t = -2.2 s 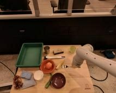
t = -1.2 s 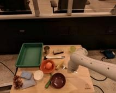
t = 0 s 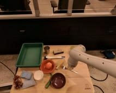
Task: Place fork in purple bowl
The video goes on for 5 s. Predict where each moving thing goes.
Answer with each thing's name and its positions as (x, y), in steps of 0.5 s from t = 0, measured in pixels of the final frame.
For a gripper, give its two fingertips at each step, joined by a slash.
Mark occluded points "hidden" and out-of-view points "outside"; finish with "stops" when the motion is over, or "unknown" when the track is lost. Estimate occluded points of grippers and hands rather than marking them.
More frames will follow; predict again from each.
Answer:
metal fork: (70, 70) (70, 70) (70, 70) (70, 70) (70, 70) (70, 70) (70, 70) (69, 71) (69, 71) (68, 72) (68, 72)
robot's right gripper: (70, 76)/(68, 63) (70, 75)/(68, 63) (69, 75)/(68, 65) (69, 72)/(69, 69) (69, 71)/(69, 70) (70, 71)/(70, 70) (70, 70)/(70, 69) (71, 68)/(71, 68) (71, 68)/(71, 67) (69, 69)/(69, 68) (67, 71)/(67, 70)

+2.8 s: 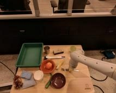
metal fork: (70, 70) (69, 71) (69, 71) (68, 72) (68, 72) (68, 73) (67, 73) (67, 74) (66, 74) (66, 75) (65, 75)
robot's right gripper: (70, 71)/(70, 70) (70, 68)/(70, 67) (71, 68)/(71, 68) (70, 69)/(70, 68) (69, 70)/(69, 69) (67, 71)/(67, 70) (65, 74)/(65, 73) (64, 75)/(64, 74) (64, 75)/(64, 75) (63, 76)/(63, 75) (63, 77)/(63, 76)

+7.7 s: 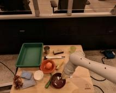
robot's right gripper: (63, 79)/(62, 78) (63, 79)/(62, 78) (62, 79)/(62, 78) (62, 79)/(62, 78) (63, 79)/(62, 78) (63, 79)/(62, 78) (63, 80)/(63, 79) (63, 80)/(63, 78) (63, 80)/(63, 79) (64, 84)/(62, 76) (66, 87)/(61, 73)

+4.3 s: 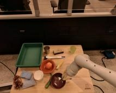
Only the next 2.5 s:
metal fork: (64, 79) (64, 79) (67, 80) (65, 81) stops
robot's right gripper: (64, 82)/(62, 77) (65, 86)/(61, 74) (66, 87)/(61, 73) stops

